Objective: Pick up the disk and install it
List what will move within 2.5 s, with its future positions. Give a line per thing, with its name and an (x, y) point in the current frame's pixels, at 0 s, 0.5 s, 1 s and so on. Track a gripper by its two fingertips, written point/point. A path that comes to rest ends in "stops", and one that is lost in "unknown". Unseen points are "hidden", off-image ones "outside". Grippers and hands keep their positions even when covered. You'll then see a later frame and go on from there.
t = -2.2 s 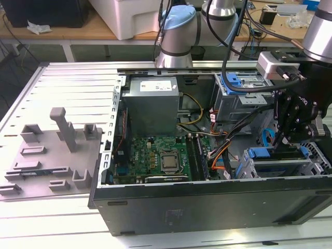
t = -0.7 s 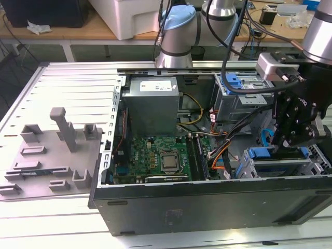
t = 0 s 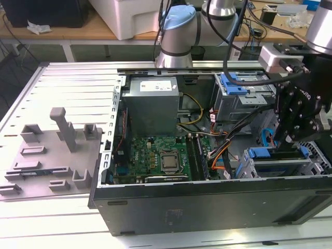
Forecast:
gripper: (279, 139)/(284, 147) (280, 132)/(284, 140) (279, 125)/(283, 132) (277, 118)/(281, 125) (275, 115)/(280, 122) (275, 116)/(279, 122)

